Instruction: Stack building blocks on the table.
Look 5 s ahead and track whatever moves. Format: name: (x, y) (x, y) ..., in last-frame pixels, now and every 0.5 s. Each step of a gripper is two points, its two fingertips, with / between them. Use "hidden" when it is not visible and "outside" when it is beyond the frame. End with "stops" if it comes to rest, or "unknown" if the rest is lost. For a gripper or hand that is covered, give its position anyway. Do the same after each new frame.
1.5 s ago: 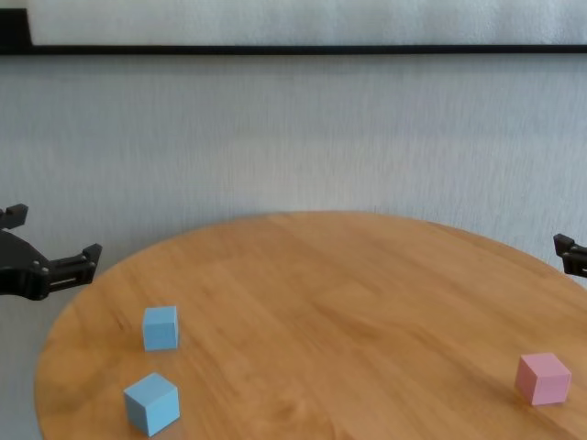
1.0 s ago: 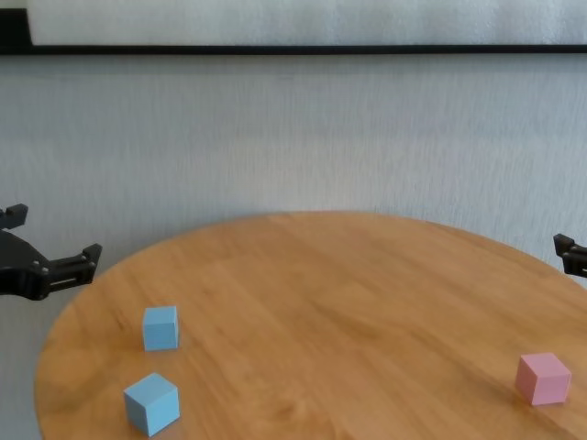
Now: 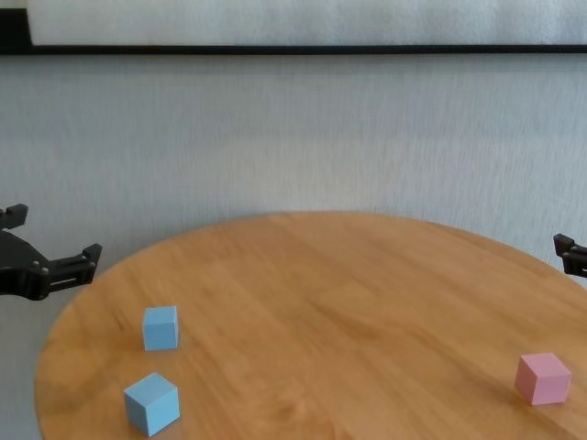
robot's left gripper: (20, 201)/(89, 238) (20, 201)/(89, 238) (26, 205)/(95, 241) (58, 231)/(122, 266) (110, 284)/(164, 323) (132, 328)/(182, 370) (135, 346)/(185, 386) (135, 350)/(187, 387) (133, 357)/(186, 392) (129, 369)/(182, 402) (122, 375)/(175, 407)

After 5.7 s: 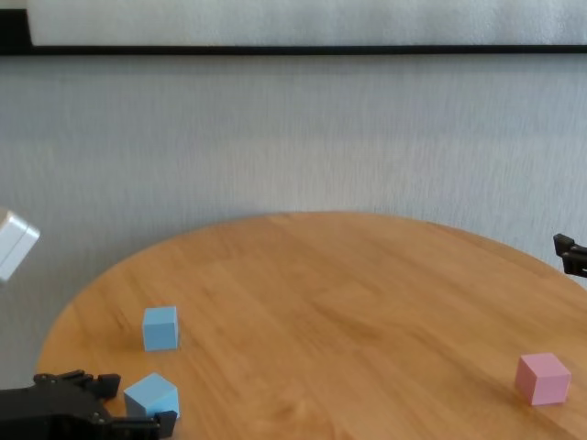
light blue cube: (151, 404) (150, 403) (157, 399) (195, 392) (262, 375) (303, 365) (328, 361) (350, 365) (367, 370) (373, 372) (369, 376)
robot's left gripper: (118, 377)/(168, 409) (126, 380)/(164, 404) (143, 384)/(166, 400) (196, 379)/(213, 396) (264, 360)/(279, 378) (299, 351)/(314, 368) (324, 350)/(339, 366) (349, 355)/(363, 372) (363, 357)/(378, 374) (366, 360)/(381, 376) (363, 362)/(378, 379)

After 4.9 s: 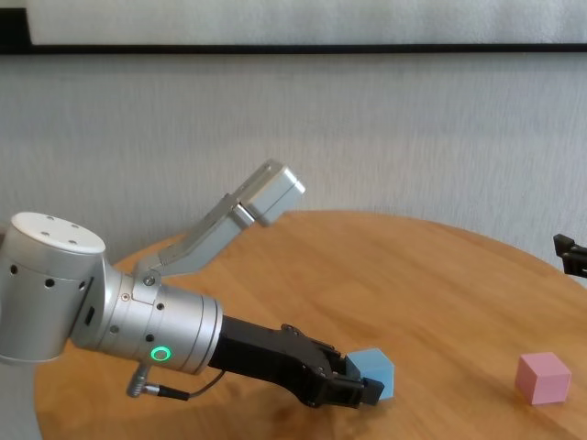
robot's left gripper: (364, 362)/(379, 378) (362, 360)/(380, 380) (357, 353)/(387, 385) (346, 331)/(383, 373) (314, 270)/(357, 309) (273, 197)/(323, 227) (247, 166)/(302, 191) (254, 168)/(309, 190) (272, 169)/(326, 190) stops

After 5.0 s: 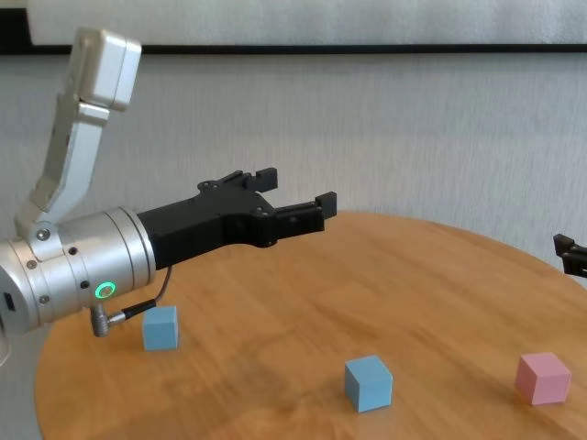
robot's right gripper: (552, 240)/outside (552, 240)/outside (552, 240)/outside (552, 240)/outside (552, 240)/outside (552, 240)/outside (545, 246)/outside (527, 280)/outside (533, 310)/outside (541, 345)/outside (531, 369)/outside

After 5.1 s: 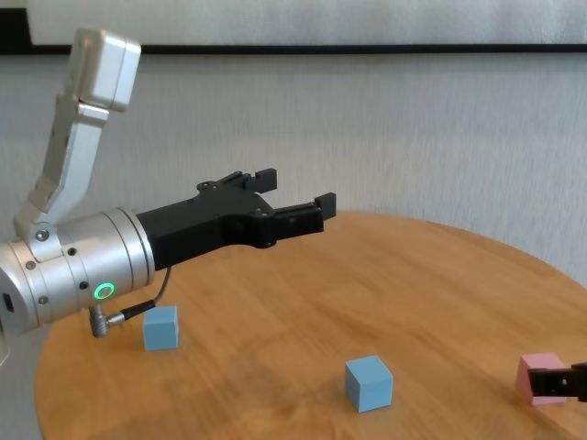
pink cube: (543, 379) (543, 379) (543, 379) (543, 379) (543, 379) (543, 379) (543, 379) (546, 379) (548, 379) (543, 373) (533, 364)
robot's right gripper: (527, 370)/outside (507, 365)/(585, 358) (496, 360)/(575, 353) (494, 361)/(572, 356) (494, 363)/(572, 359) (495, 364)/(572, 359) (502, 363)/(564, 359) (515, 362)/(552, 360) (520, 362)/(548, 360) (519, 361)/(547, 359) (504, 346)/(532, 344)

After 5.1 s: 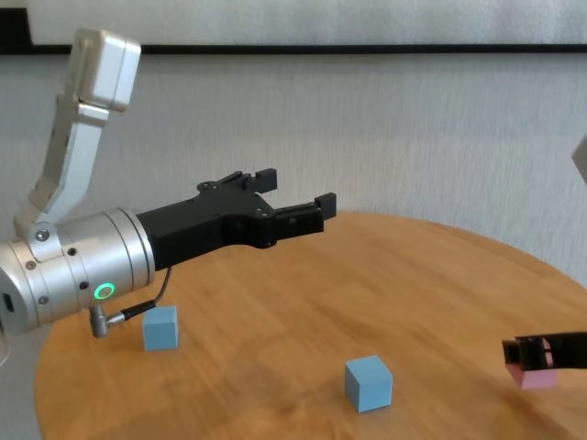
pink cube: (532, 363) (474, 332) (422, 323) (385, 326) (378, 333) (380, 344) (376, 354) (373, 357) stops
robot's right gripper: (501, 344)/(529, 342) (449, 315)/(476, 312) (389, 305)/(416, 301) (357, 310)/(383, 304) (351, 319)/(377, 313) (350, 331)/(377, 324) (347, 339)/(374, 333) (342, 342)/(369, 335) stops

